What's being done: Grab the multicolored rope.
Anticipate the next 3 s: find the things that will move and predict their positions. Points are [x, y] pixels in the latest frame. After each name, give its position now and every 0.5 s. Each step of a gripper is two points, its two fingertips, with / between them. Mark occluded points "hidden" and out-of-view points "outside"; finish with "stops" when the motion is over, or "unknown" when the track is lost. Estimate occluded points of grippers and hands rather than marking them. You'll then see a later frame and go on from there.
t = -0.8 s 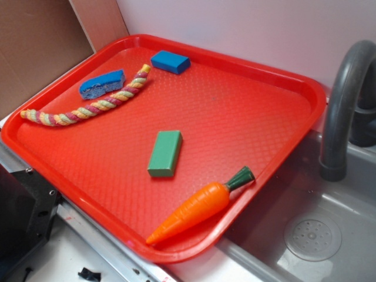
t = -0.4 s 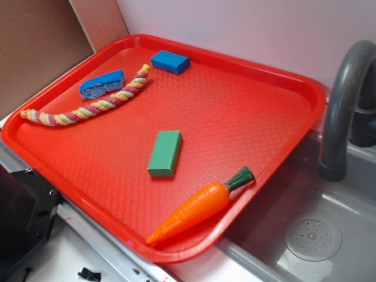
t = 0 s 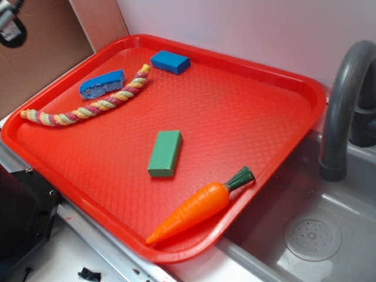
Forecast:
multicolored rope: [91, 109] [91, 109] [91, 109] [91, 109] [91, 109] [78, 93] [65, 78]
robot's right gripper: [0, 18]/[22, 31] [40, 43]/[61, 61] [72, 69]/[89, 89] [82, 94]/[97, 114] [88, 105]/[102, 127] [91, 110]/[100, 123] [78, 87]/[89, 94]

